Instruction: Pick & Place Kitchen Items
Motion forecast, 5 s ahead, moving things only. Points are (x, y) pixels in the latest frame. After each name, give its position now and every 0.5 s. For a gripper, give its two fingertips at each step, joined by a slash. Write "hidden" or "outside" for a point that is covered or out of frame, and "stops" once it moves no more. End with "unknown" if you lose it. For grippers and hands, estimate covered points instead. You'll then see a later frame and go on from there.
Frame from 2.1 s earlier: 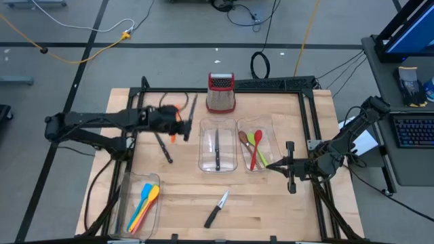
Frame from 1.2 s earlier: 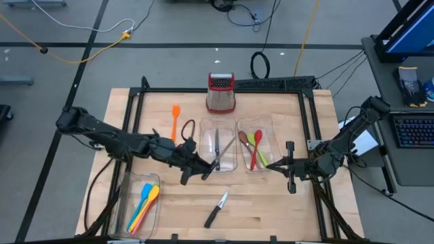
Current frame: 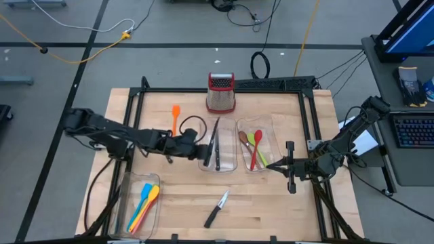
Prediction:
robot's left gripper: (209, 153)/(211, 153) (208, 153)/(211, 153) (209, 154)/(211, 155) (207, 153)/(213, 154) (210, 147)/(217, 148) (163, 138)/(173, 136) (153, 146)/(163, 144) (158, 153)/(167, 151) (161, 157)/(169, 154) (162, 156)/(168, 155) (164, 156)/(166, 155)

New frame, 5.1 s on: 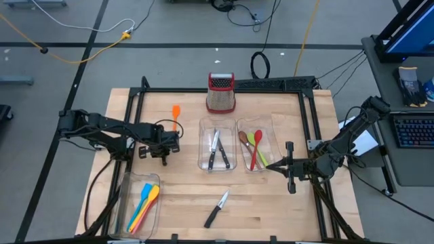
black-handled steak knife: (162, 146) (179, 141) (195, 137) (206, 137) (211, 141) (217, 144) hidden hidden hidden (216, 150) (216, 150)
robot's left gripper: (163, 156)/(166, 155) (165, 146)/(167, 146) (184, 138)/(186, 138) (214, 161)/(215, 163) (223, 179)/(223, 181) (218, 162)/(219, 163) (215, 153)/(217, 153) (214, 156)/(215, 157) (212, 153)/(216, 155) (214, 150)/(219, 152) (211, 181)/(214, 184)

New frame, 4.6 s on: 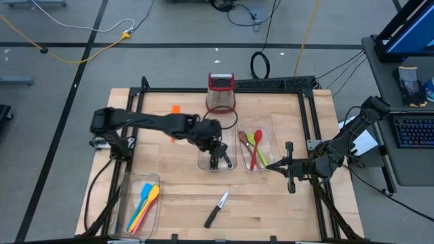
robot's left gripper: (215, 150)/(219, 152) (208, 189)/(212, 192) (214, 211)/(217, 215) (214, 209)/(217, 213) (211, 203)/(216, 209) (212, 204)/(219, 212) (207, 205)/(213, 213) (205, 204)/(210, 212) (204, 204)/(207, 208) stops

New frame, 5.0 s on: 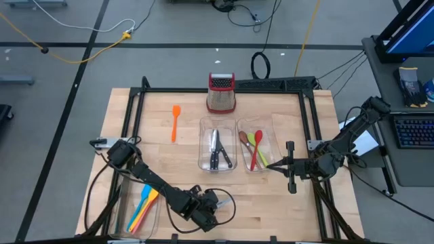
black-handled paring knife: (213, 209) (212, 208) (211, 207) (210, 206) (212, 209) (224, 216) (240, 214) (256, 211) stops
robot's left gripper: (205, 203)/(207, 206) (204, 197)/(208, 206) (205, 198)/(205, 201) (206, 201)/(206, 204) (208, 207)/(209, 210) (225, 212)/(225, 215) (227, 179)/(227, 179) (215, 148)/(216, 148) (202, 150)/(202, 151) (189, 137)/(189, 138) (176, 135)/(177, 135)
robot's right gripper: (266, 167)/(266, 167) (266, 167)/(266, 167) (266, 167)/(266, 167) (266, 167)/(266, 167) (266, 167)/(266, 167) (266, 167)/(266, 167) (266, 167)/(266, 167) (266, 167)/(266, 167) (267, 193)/(267, 193) (254, 207)/(251, 201) (259, 221)/(252, 211)

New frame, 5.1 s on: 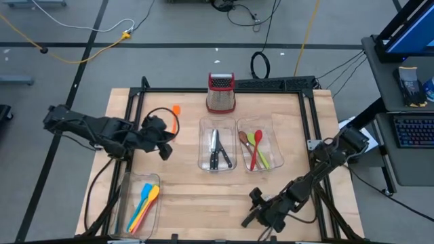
black-handled paring knife: (256, 211) (256, 220) (259, 220) (254, 209) (242, 189) (228, 165) (226, 159) stops
robot's left gripper: (175, 135)/(176, 136) (174, 136)/(175, 138) (174, 137)/(175, 139) (174, 140)/(175, 142) (181, 142)/(182, 144) (194, 153)/(195, 154) (211, 157)/(212, 160) (215, 157)/(218, 164) (217, 158)/(220, 166) (220, 163)/(222, 171) (223, 162)/(225, 168)
robot's right gripper: (258, 221)/(251, 211) (256, 212)/(251, 204) (250, 213)/(248, 209) (246, 220)/(243, 216) (237, 200)/(235, 198) (224, 171)/(222, 169) (220, 163)/(218, 162) stops

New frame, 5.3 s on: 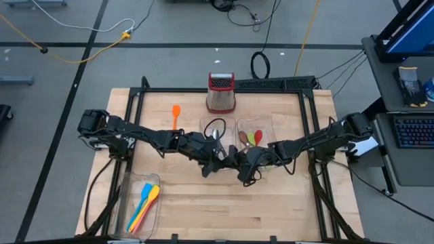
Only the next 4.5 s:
black-handled paring knife: (226, 156) (222, 152) (219, 149) (217, 147) (215, 145) (216, 142) (221, 144) (225, 145) stops
robot's left gripper: (223, 166)/(224, 167) (222, 167)/(222, 169) (213, 159)/(214, 160) (210, 149)/(211, 150) (208, 150)/(210, 150) (211, 148)/(213, 148) (212, 149)/(215, 150) (214, 151)/(219, 153) (178, 124)/(183, 127) (170, 114)/(178, 117)
robot's right gripper: (223, 166)/(221, 164) (223, 166)/(221, 164) (225, 170)/(221, 163) (229, 169)/(228, 162) (241, 175)/(242, 169) (245, 178)/(247, 173) stops

